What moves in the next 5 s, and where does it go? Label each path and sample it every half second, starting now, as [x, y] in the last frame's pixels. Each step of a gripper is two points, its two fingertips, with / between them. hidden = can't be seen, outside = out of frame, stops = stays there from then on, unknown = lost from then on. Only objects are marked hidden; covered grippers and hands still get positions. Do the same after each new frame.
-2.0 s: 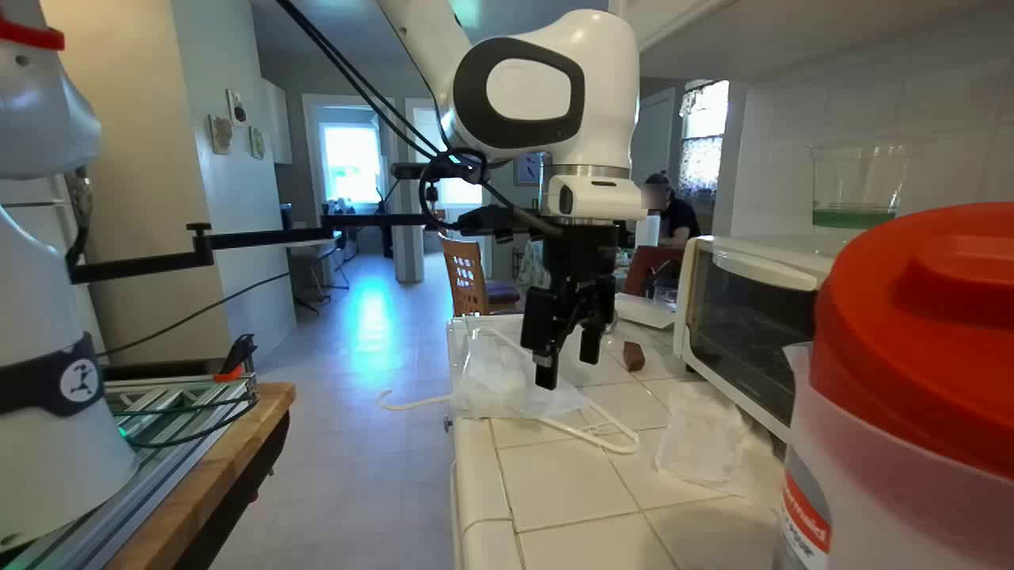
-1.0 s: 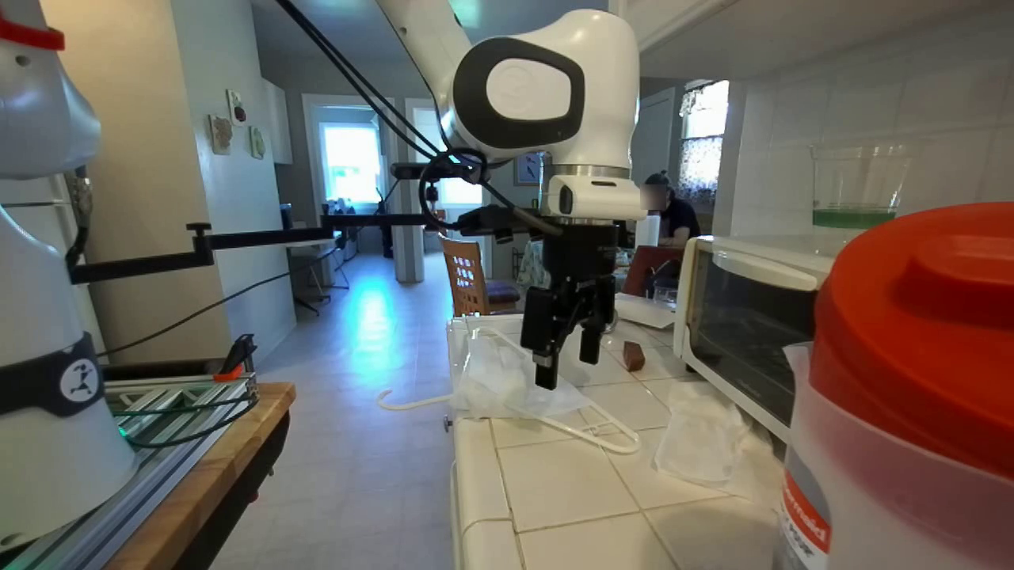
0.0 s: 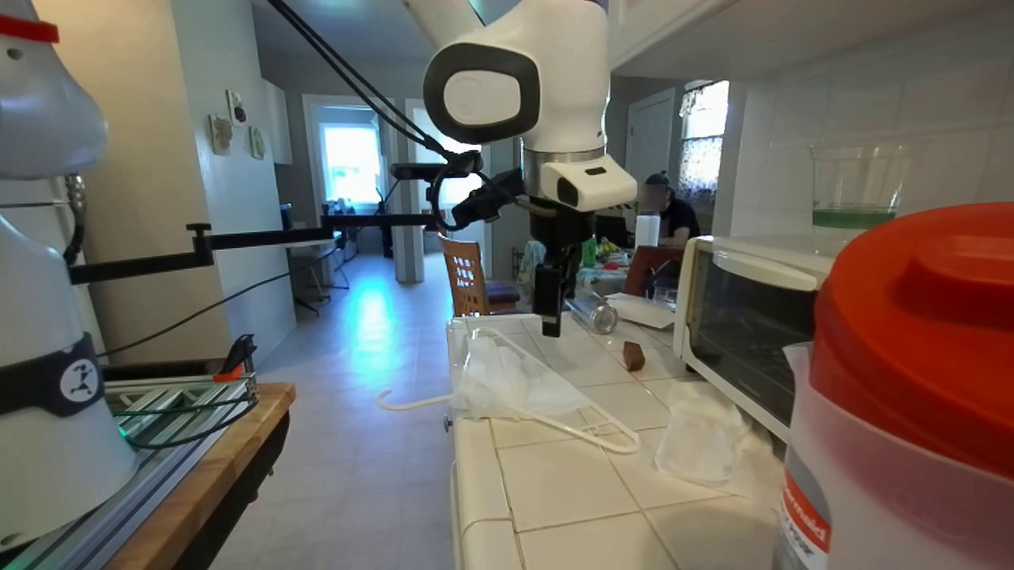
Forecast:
gripper: [553, 336]/[567, 301] [546, 359]/[556, 321] [555, 343]/[549, 310] [556, 341]/[547, 308] [534, 316]/[512, 286] [480, 322]/[456, 291] [430, 360]/[407, 326] [408, 394]/[392, 359] [446, 392]/[433, 357] [432, 406]/[423, 368] [425, 417]/[416, 378]

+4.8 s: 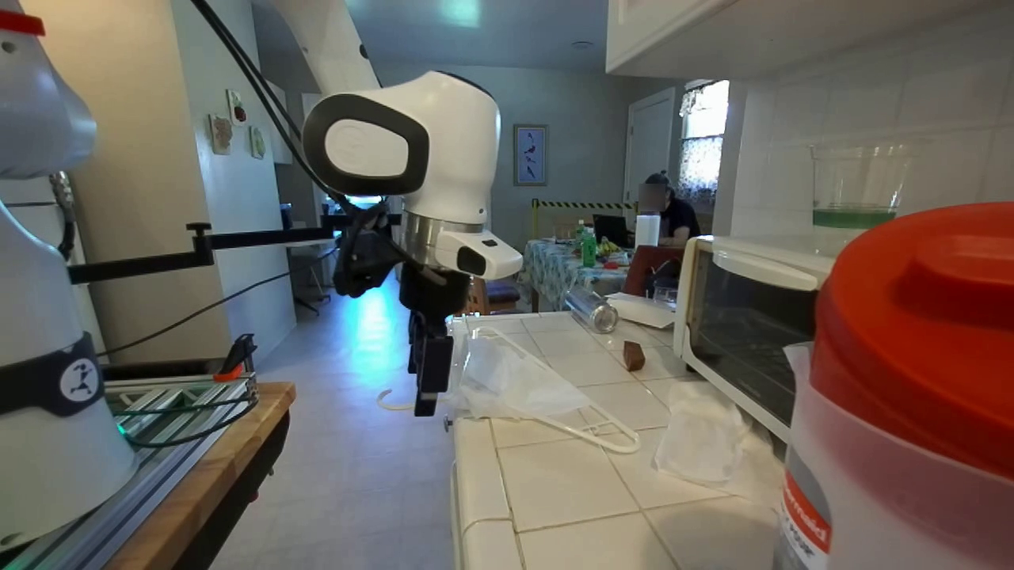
white plastic clothes hanger: [517, 394] [517, 394] [517, 394] [519, 394] [536, 388] [545, 329] [515, 273] [481, 246] [450, 228] [421, 211] [407, 211]
gripper: [426, 413]/[417, 375] [435, 421]/[424, 382] [429, 429]/[421, 394] [425, 424]/[422, 412] [433, 410]/[431, 406] [446, 344]/[444, 340] [412, 274]/[410, 270] [377, 243]/[376, 238] [350, 224]/[350, 219] [308, 152]/[309, 146] [277, 114]/[280, 109]

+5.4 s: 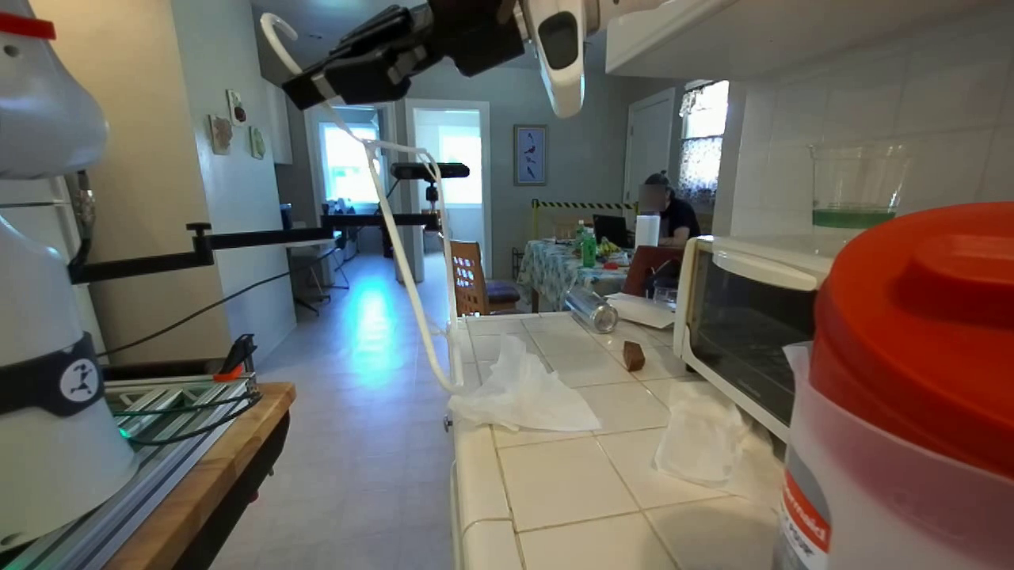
white plastic clothes hanger: [396, 211] [406, 206] [421, 196] [452, 223] [483, 264] [494, 312] [506, 359] [521, 390] [535, 416] [529, 450] [529, 450]
gripper: [291, 98]/[293, 94] [302, 95]/[304, 91] [319, 82]/[320, 79] [360, 142]/[359, 139] [377, 213]/[376, 208] [383, 281]/[382, 276] [393, 340]/[392, 335] [397, 388]/[395, 382] [417, 405]/[416, 400] [428, 417]/[424, 386] [520, 388]/[495, 337]

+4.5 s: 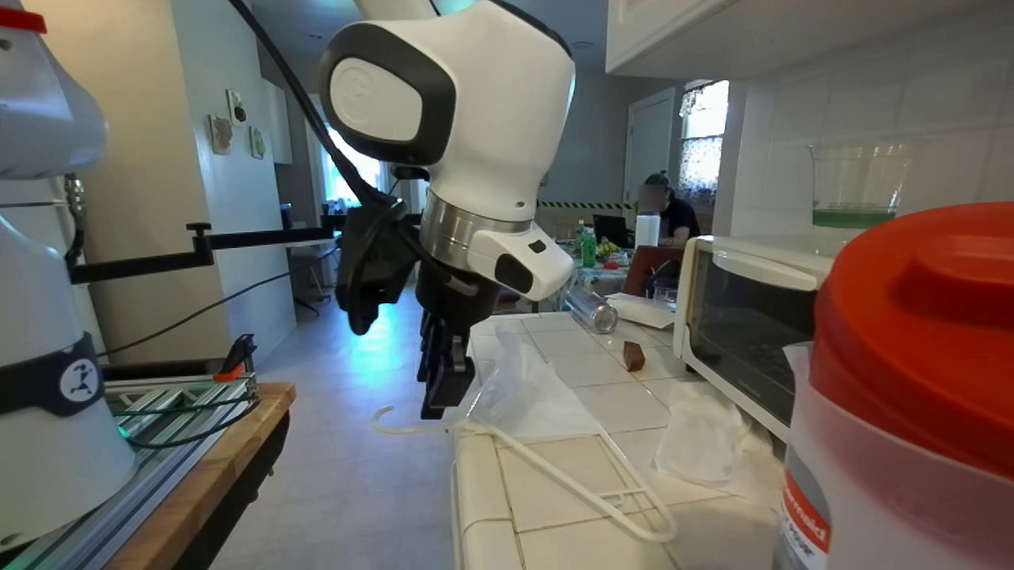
gripper: [430, 418]/[425, 384] [527, 387]/[501, 335] [540, 378]/[526, 321] [573, 394]/[560, 339] [585, 511]/[593, 444] [595, 521]/[617, 458] [614, 480]/[630, 422] [598, 487]/[626, 427] [587, 487]/[621, 428] [572, 503]/[609, 444] [577, 521]/[615, 459]

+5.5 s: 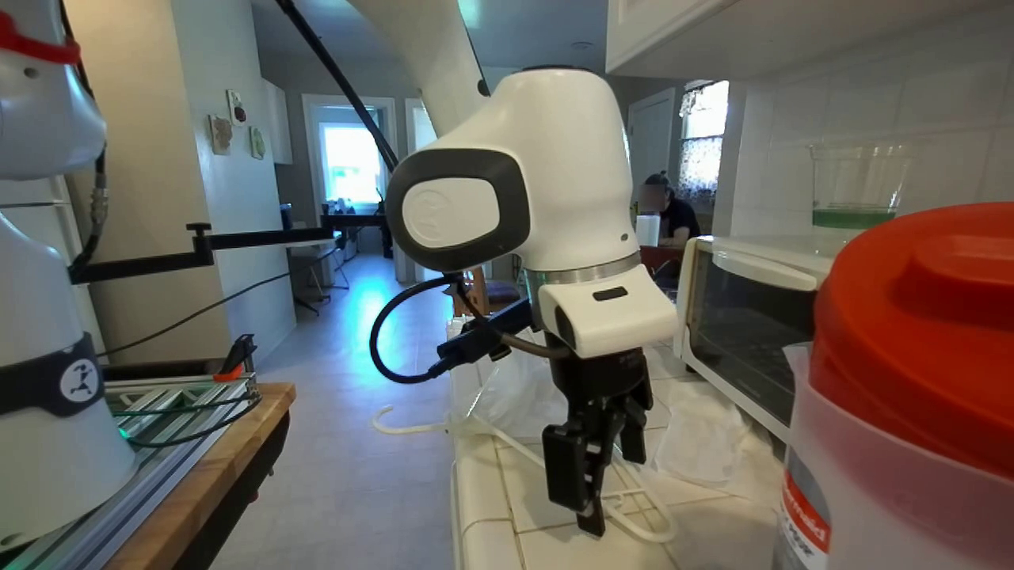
white plastic clothes hanger: [529, 450] [529, 450] [498, 450] [499, 400] [496, 377] [491, 364] [484, 363] [476, 366] [476, 375] [484, 393] [493, 412]
large white tissue sheet: [523, 397] [523, 397] [493, 408] [442, 532] hidden hidden hidden hidden hidden hidden hidden
gripper: [595, 528]/[633, 463] [609, 542]/[646, 474] [623, 545]/[650, 494] [649, 508]/[653, 498] [648, 506]/[653, 497] [635, 440]/[638, 433] [623, 424]/[626, 417] [617, 430]/[622, 422] [631, 345]/[637, 338] [603, 313]/[609, 305] [611, 298]/[618, 290]

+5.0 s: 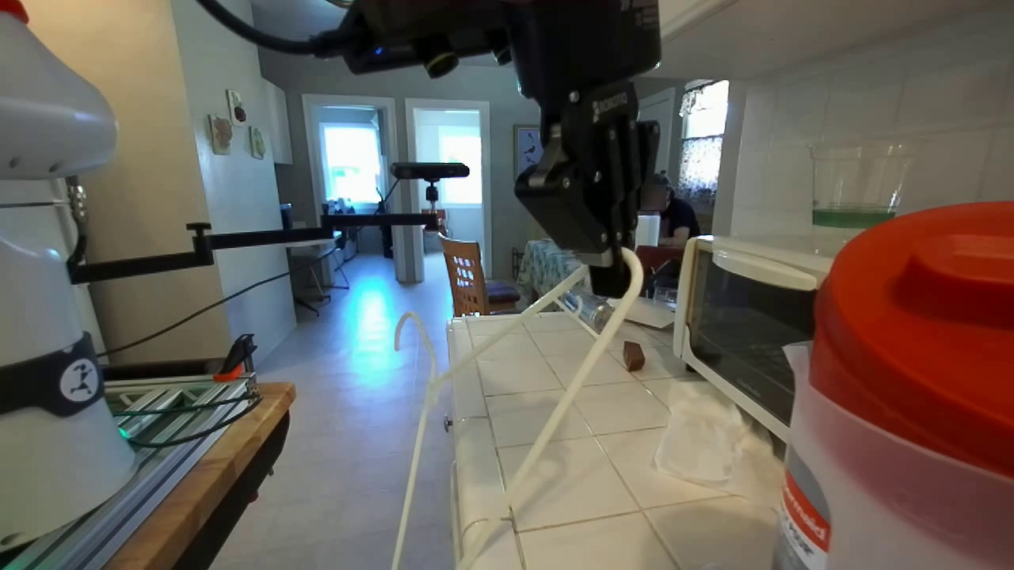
white plastic clothes hanger: [493, 412] [492, 405] [497, 393] [506, 379] [531, 344] [571, 290] [601, 266] [631, 245] [661, 223] [704, 205] [776, 209]
crumpled white paper towel: [713, 443] [713, 443] [713, 443] [713, 443] [713, 443] [713, 443] [713, 443] [713, 443] [713, 443] [717, 443] [740, 446]
gripper: [611, 298]/[618, 290] [613, 278]/[620, 271] [611, 275]/[618, 268] [622, 264]/[630, 258] [654, 231]/[664, 225] [702, 193]/[714, 185] [772, 134]/[787, 124] [783, 106]/[798, 95] [737, 127]/[750, 117] [775, 57]/[791, 45] outside

